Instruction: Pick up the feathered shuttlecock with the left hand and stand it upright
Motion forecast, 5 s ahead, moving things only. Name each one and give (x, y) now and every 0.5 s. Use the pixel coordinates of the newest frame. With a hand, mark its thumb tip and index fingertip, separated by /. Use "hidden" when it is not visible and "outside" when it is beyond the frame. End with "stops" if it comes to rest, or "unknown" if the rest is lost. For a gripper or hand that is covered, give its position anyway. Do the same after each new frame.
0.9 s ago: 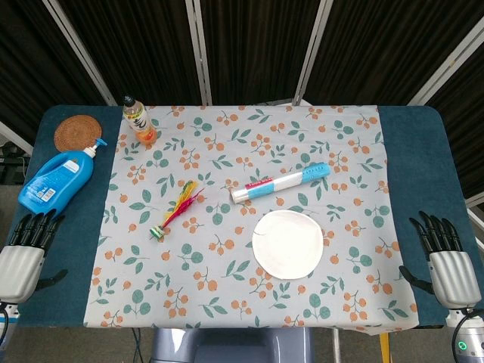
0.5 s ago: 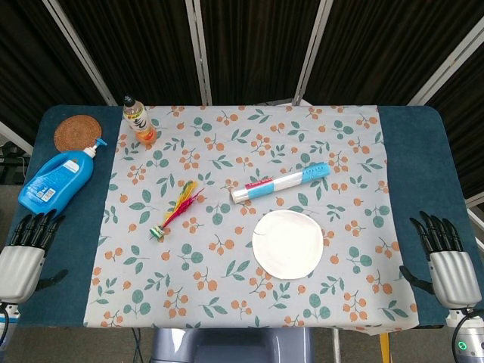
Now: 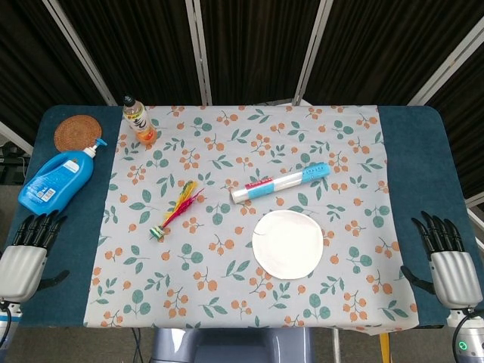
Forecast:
feathered shuttlecock: (176, 209) (176, 209) (176, 209) (176, 209) (176, 209) (176, 209) (176, 209) (177, 209) (184, 203) (192, 195) (180, 195)
left robot hand: (69, 272)/(67, 216) (76, 267)/(75, 218) (110, 223)/(110, 197) (153, 205)/(153, 187) (178, 199)/(178, 184) (185, 199)/(184, 185) (188, 201)/(187, 187) (189, 199)/(188, 190) (194, 196)/(193, 188) (196, 191)/(196, 184) (180, 194)/(180, 186)

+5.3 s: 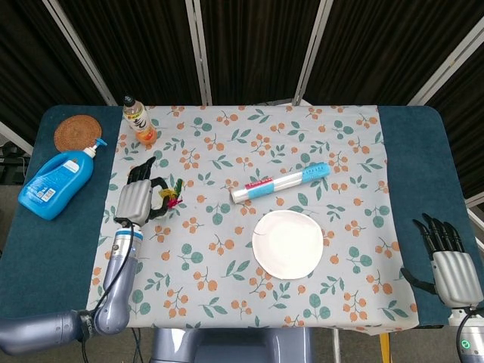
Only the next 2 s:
feathered shuttlecock: (166, 197) (172, 204) (168, 211) (162, 211) (160, 210)
left robot hand: (167, 197)/(166, 190) (166, 206)/(166, 193) (165, 213)/(164, 184) (157, 219)/(151, 171) (110, 244)/(108, 192)

